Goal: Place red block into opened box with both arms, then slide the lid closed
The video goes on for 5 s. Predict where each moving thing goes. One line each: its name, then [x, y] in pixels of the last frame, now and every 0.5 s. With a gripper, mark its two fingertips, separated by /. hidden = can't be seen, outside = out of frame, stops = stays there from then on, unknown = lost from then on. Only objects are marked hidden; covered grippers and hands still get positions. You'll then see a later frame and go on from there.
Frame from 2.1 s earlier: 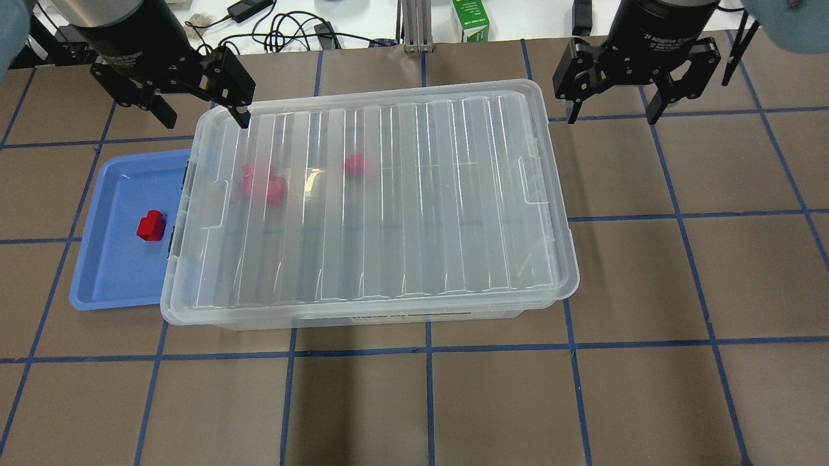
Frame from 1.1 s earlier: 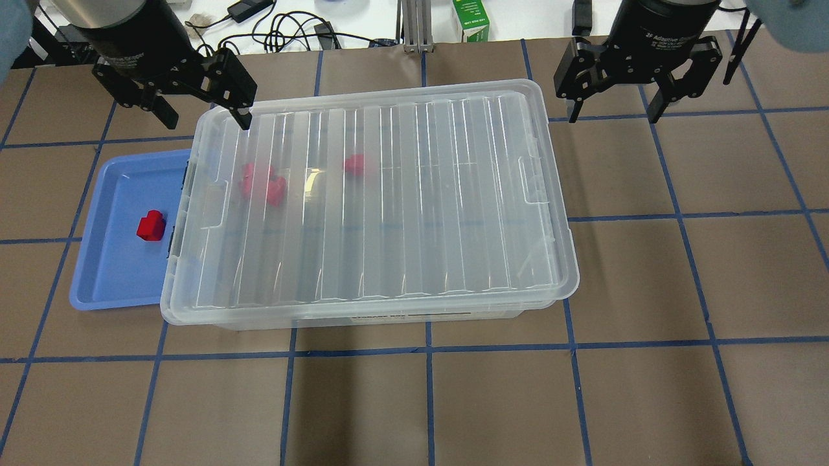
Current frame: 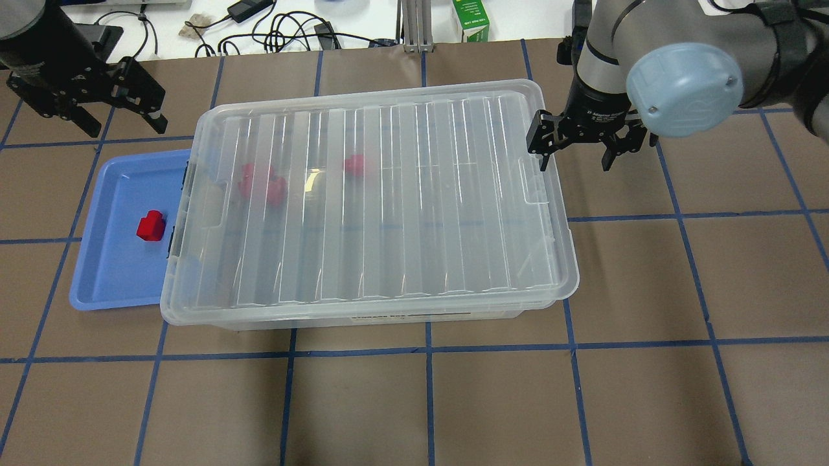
red block: [152, 227] [152, 227] [152, 227] [150, 228] [150, 229] [130, 216] [98, 168] [174, 160] [229, 199] [253, 227] [268, 242]
clear plastic lid: [370, 199] [370, 199] [379, 198] [399, 197] [446, 193] [474, 190] [484, 190] [498, 187] [508, 186] stops
robot's left gripper: [101, 132]/[163, 128] [69, 165]/[118, 164] [104, 207]/[145, 209] [122, 224]/[162, 226] [133, 230]/[167, 233] [125, 227]/[141, 228] [91, 178]/[109, 178] [174, 173]/[193, 172] [226, 216]/[245, 216] [248, 237]/[266, 237] [262, 251]/[278, 251]
robot's right gripper: [545, 164]/[602, 165] [545, 170]/[601, 170] [552, 172]/[608, 171] [577, 168]/[634, 166] [613, 162]/[671, 163] [639, 160]/[698, 163] [652, 160]/[712, 164] [666, 160]/[726, 164] [675, 157]/[736, 162] [654, 124]/[716, 128] [586, 110]/[653, 109]

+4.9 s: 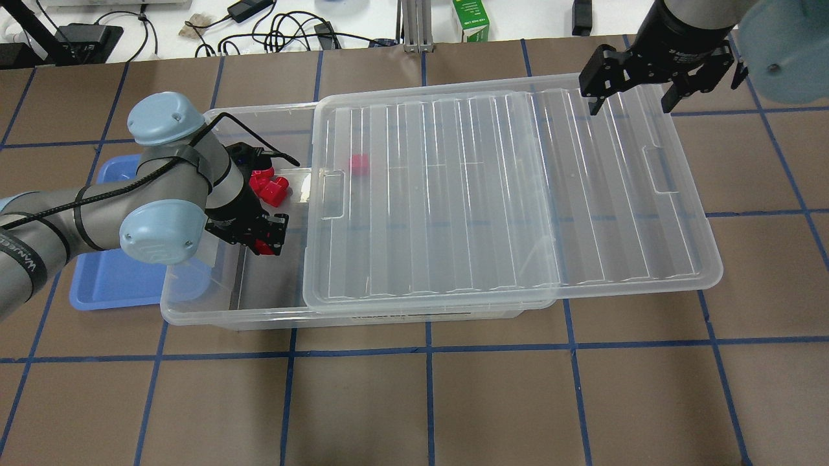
red block: [267, 241] [274, 249] [278, 254] stops
clear plastic lid: [508, 186] [508, 186] [508, 186] [508, 186] [508, 186] [508, 186] [508, 186] [488, 190] [442, 194] [409, 197] [398, 197]
robot's left gripper: [261, 250]/[277, 250] [265, 254]/[282, 254] [240, 222]/[287, 221] [218, 161]/[274, 161] [174, 133]/[241, 137] [191, 137]/[256, 139] [188, 131]/[253, 133] [185, 129]/[251, 131] stops
robot's right gripper: [596, 109]/[662, 108] [557, 122]/[623, 120] [557, 125]/[623, 123] [561, 125]/[627, 123] [646, 120]/[711, 119] [714, 160]/[772, 156] [704, 190]/[760, 186] [679, 188]/[734, 183] [629, 185]/[684, 181] [590, 186]/[645, 180] [570, 185]/[624, 180]

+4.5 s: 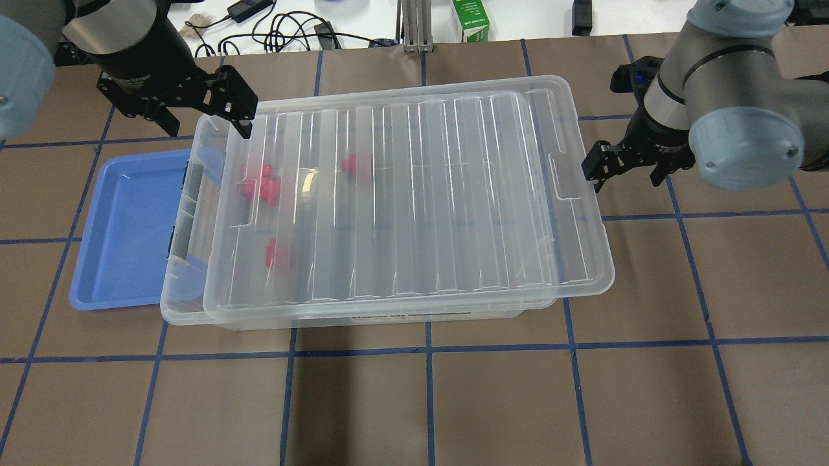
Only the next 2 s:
clear plastic lid: [408, 197] [398, 197] [388, 198] [378, 198] [378, 198]
robot's right gripper: [589, 186]/[644, 180] [569, 185]/[624, 180] [578, 155]/[636, 149] [579, 118]/[650, 116] [555, 126]/[627, 126]

